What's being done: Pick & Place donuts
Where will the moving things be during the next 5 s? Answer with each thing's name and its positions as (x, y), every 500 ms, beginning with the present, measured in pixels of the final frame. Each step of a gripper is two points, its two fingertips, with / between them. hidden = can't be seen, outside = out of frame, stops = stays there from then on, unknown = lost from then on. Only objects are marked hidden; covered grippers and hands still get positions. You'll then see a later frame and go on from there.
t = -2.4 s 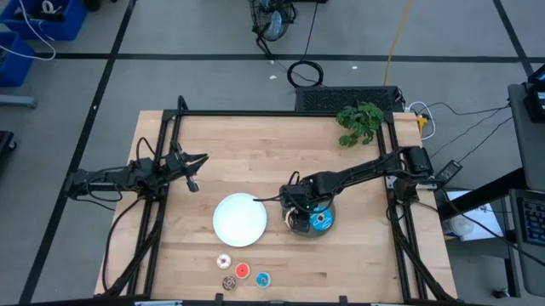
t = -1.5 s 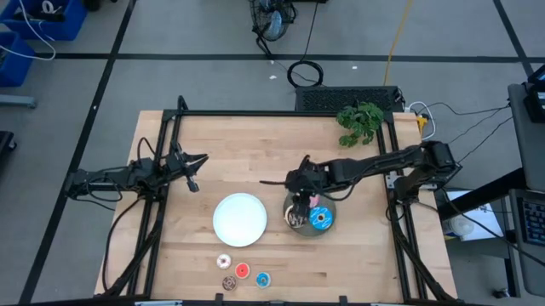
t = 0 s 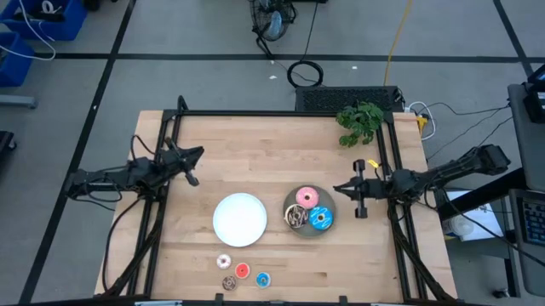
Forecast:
robot's left gripper: (204, 147)/(205, 149) (210, 161)/(210, 163) (226, 188)/(226, 190) (240, 221)/(240, 224) (221, 251)/(220, 254) (224, 254)/(223, 266) (224, 262)/(222, 277) (226, 264)/(224, 274) (224, 261)/(223, 270) (226, 263)/(225, 270) (220, 266)/(220, 267)

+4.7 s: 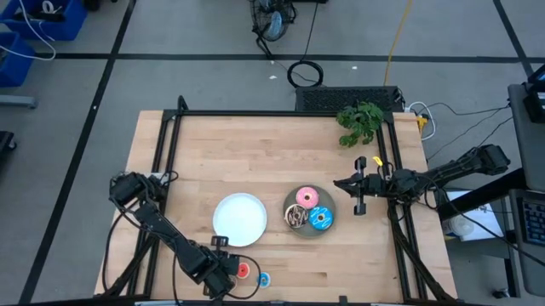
robot's left gripper: (224, 264)/(223, 270) (217, 261)/(217, 261) (214, 239)/(214, 239) (207, 218)/(207, 219) (208, 216)/(208, 217) (226, 199)/(226, 200) (241, 203)/(241, 205) (243, 207)/(243, 207) (243, 207)/(243, 212) (241, 200)/(241, 211) (228, 185)/(228, 187)

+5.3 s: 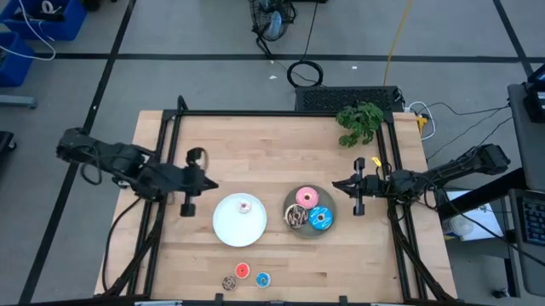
robot's left gripper: (220, 184)/(220, 184) (224, 194)/(224, 194) (220, 192)/(220, 192) (217, 188)/(217, 188) (217, 187)/(217, 187) (217, 188)/(217, 189) (217, 190)/(216, 190) (224, 212)/(223, 212) (237, 227)/(237, 227) (241, 259)/(240, 261) (243, 277)/(243, 281)

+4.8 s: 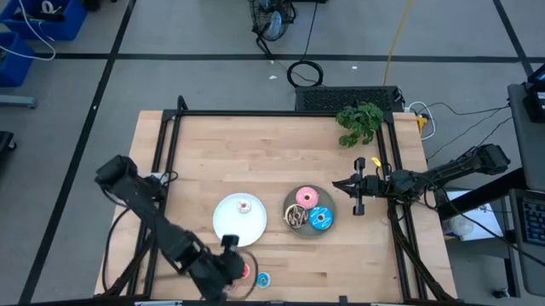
small chocolate donut: (229, 283) hidden hidden hidden hidden hidden hidden (209, 215) (205, 203) stops
robot's left gripper: (246, 273)/(245, 276) (238, 280)/(237, 286) (233, 285)/(232, 299) (232, 285)/(233, 299) (230, 284)/(231, 297) (231, 283)/(232, 292) (228, 283)/(228, 284) (219, 236)/(219, 236) (206, 203)/(206, 204) (210, 205)/(210, 205) (211, 206)/(211, 206)

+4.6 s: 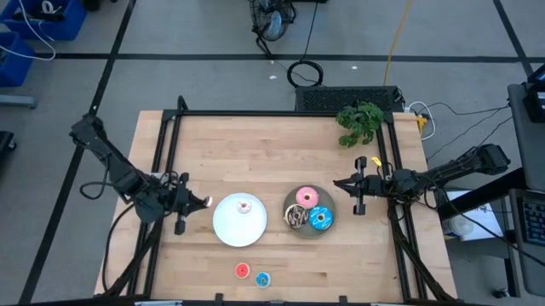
robot's left gripper: (210, 206)/(210, 206) (211, 206)/(211, 206) (217, 206)/(217, 207) (235, 217)/(235, 218) (235, 222)/(235, 223) (235, 219)/(235, 223) (232, 219)/(233, 229) (243, 222)/(244, 229) (244, 229)/(244, 230) (236, 225)/(236, 226) (233, 216)/(235, 229)
robot's right gripper: (334, 183)/(334, 183) (334, 183)/(334, 183) (334, 182)/(334, 182) (334, 183)/(334, 183) (334, 182)/(334, 182) (334, 183)/(334, 183) (334, 183)/(334, 183) (334, 183)/(334, 183) (334, 183)/(334, 183) (334, 183)/(334, 183) (329, 193)/(329, 193)

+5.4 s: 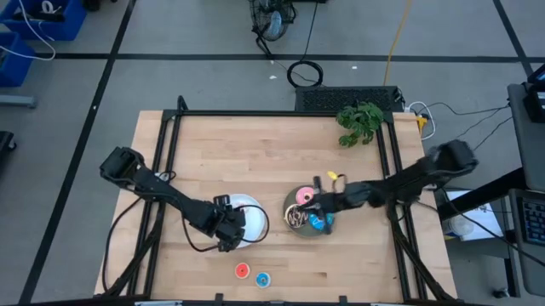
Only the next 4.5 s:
robot's left gripper: (233, 217)/(234, 230) (232, 222)/(232, 233) (234, 221)/(234, 232) (241, 222)/(242, 233) (245, 225)/(246, 235) (243, 228)/(244, 239) (245, 224)/(244, 235) (222, 205)/(222, 217) (210, 197)/(210, 198) (211, 196)/(211, 196)
robot's right gripper: (295, 208)/(295, 208) (261, 211)/(261, 211) (244, 222)/(244, 222) (243, 222)/(243, 222) (244, 223)/(244, 223) (246, 225)/(246, 225) (266, 228)/(266, 228) (322, 207)/(322, 207) (333, 195)/(333, 195) (330, 192)/(330, 192)

